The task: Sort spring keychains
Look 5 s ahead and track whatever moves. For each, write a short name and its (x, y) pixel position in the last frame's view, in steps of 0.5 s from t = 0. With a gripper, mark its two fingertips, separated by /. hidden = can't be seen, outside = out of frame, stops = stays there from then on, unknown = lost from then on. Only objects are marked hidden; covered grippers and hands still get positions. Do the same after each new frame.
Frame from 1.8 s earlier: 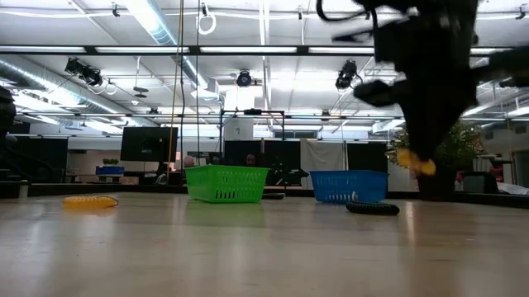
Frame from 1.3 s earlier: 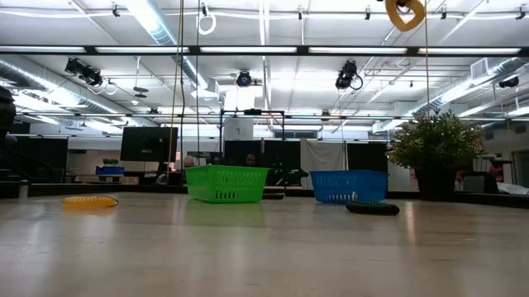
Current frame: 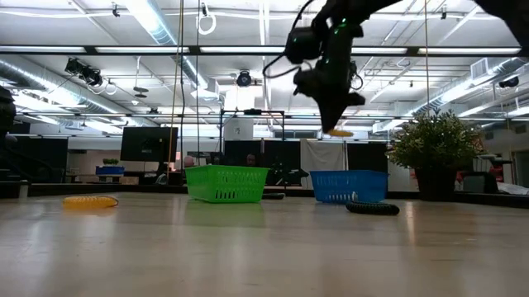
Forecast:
yellow spring keychain: (340, 133) (346, 157) hidden hidden hidden hidden hidden hidden hidden hidden hidden
robot's left gripper: outside outside outside outside outside outside outside (139, 47)/(139, 47) (126, 80)/(142, 77) (102, 130)/(128, 128) (90, 180)/(115, 178)
robot's right gripper: (326, 132)/(326, 132) (334, 156)/(334, 156) (339, 176)/(339, 176) (338, 185)/(340, 186) (346, 158)/(353, 161) (362, 73)/(362, 73) (362, 57)/(362, 57) (355, 53)/(355, 53) (353, 51)/(353, 51) stops

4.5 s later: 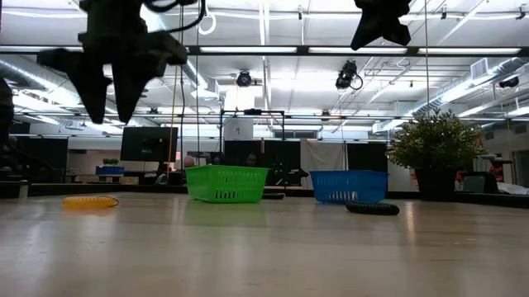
yellow spring keychain: (90, 202) (93, 202) (95, 203) (98, 203) (98, 187) hidden hidden hidden hidden hidden hidden
robot's left gripper: (102, 130)/(128, 128) (90, 180)/(115, 178) (81, 186)/(106, 187) (77, 211)/(103, 213) (86, 204)/(89, 204) (157, 56)/(157, 55) outside outside outside outside outside
robot's right gripper: (352, 48)/(352, 48) (351, 47)/(351, 48) (348, 46)/(348, 46) (347, 44)/(347, 45) (347, 44)/(347, 45) (347, 45)/(347, 45) (345, 43)/(345, 43) (327, 17)/(328, 18) outside outside outside

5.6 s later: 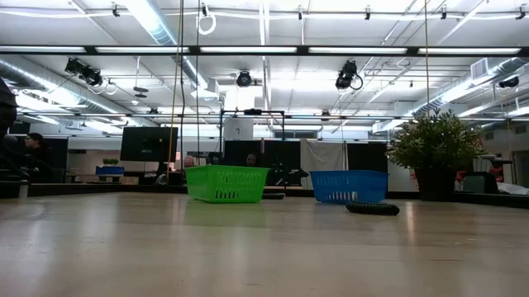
yellow spring keychain: hidden hidden hidden (361, 2) (352, 33) (349, 80) (354, 125) (360, 170) hidden hidden hidden
robot's right gripper: outside outside outside outside (348, 22)/(348, 22) (343, 81)/(343, 81) (353, 139)/(353, 139) (355, 166)/(355, 166) (354, 178)/(354, 178) (352, 176)/(360, 177) (351, 130)/(354, 132)

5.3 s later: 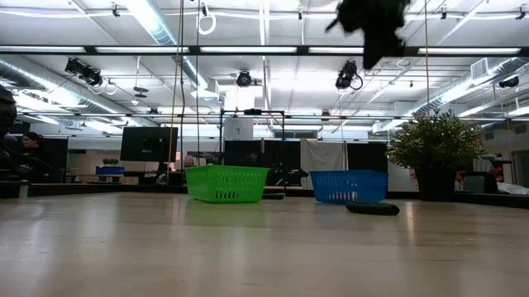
black spring keychain: (373, 209) (373, 209) (373, 209) (373, 209) (373, 209) (373, 209) (373, 209) (368, 206) (342, 163) (291, 53) hidden
robot's right gripper: (366, 70)/(366, 70) outside outside outside (348, 48)/(341, 58) (356, 141)/(343, 143) (363, 190)/(347, 187) (358, 200)/(352, 199) (338, 156)/(338, 156) (309, 22)/(309, 22) outside

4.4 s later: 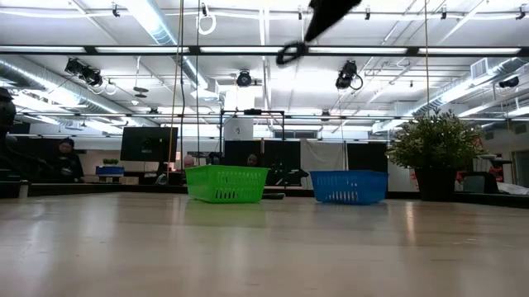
black spring keychain: (291, 53) hidden hidden hidden hidden hidden hidden (225, 5) (224, 75) (224, 144) hidden
robot's left gripper: outside outside outside outside outside outside outside (228, 6)/(229, 4) (228, 81)/(230, 80) (230, 141)/(231, 141) (234, 171)/(235, 171)
robot's right gripper: (309, 43)/(309, 43) outside outside outside outside outside outside outside outside stops

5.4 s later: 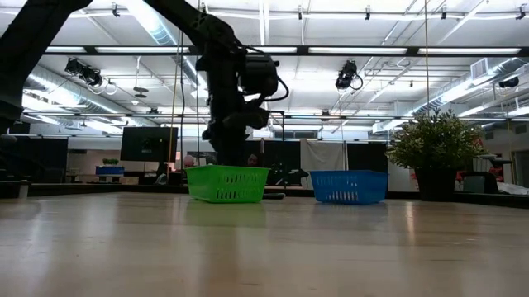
robot's left gripper: (233, 176)/(234, 176) (214, 193)/(217, 194) (225, 158)/(234, 156) (236, 25)/(245, 14) outside outside outside outside outside outside outside
robot's right gripper: outside outside outside outside outside (268, 20)/(275, 28) (265, 111)/(273, 117) (260, 146)/(270, 152) (270, 150)/(280, 156) (297, 156)/(292, 156) (284, 155)/(277, 154)

